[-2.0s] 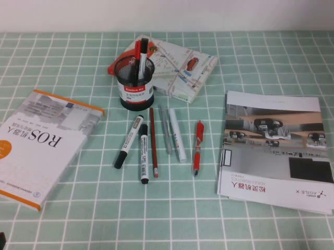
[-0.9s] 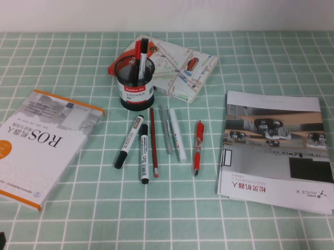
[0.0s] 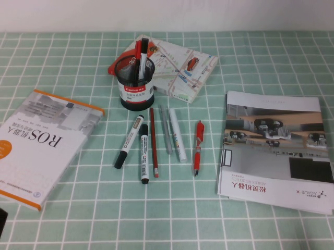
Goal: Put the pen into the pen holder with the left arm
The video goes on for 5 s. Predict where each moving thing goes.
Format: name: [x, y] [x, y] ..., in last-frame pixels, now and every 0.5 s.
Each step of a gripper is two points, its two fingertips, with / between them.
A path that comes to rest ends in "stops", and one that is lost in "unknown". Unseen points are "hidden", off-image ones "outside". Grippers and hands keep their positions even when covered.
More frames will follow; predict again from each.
white marker with black cap: [129, 142] [129, 142] [129, 142] [129, 142] [129, 142] [130, 142] [125, 145] [127, 105] [123, 51] [123, 34] [126, 42]
robot's left gripper: outside [41, 164]/[41, 164] [92, 136]/[92, 136] [128, 134]/[128, 134] [124, 137]/[134, 141] [127, 144]/[136, 147] [125, 148]/[130, 150] [127, 112]/[132, 114] [118, 37]/[125, 39] [118, 31]/[123, 31] [127, 47]/[132, 47]

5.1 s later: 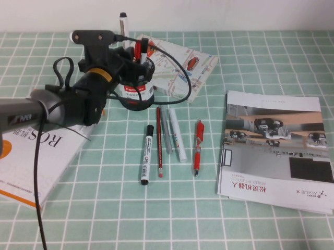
white marker with black cap: [126, 44] [131, 48] [131, 70] stops
robot's left gripper: [126, 51]/[131, 51] [130, 54]/[135, 55] [126, 54]/[139, 56] [113, 27]/[114, 27] [57, 73]/[58, 73] [33, 140]/[33, 140] outside outside outside stops

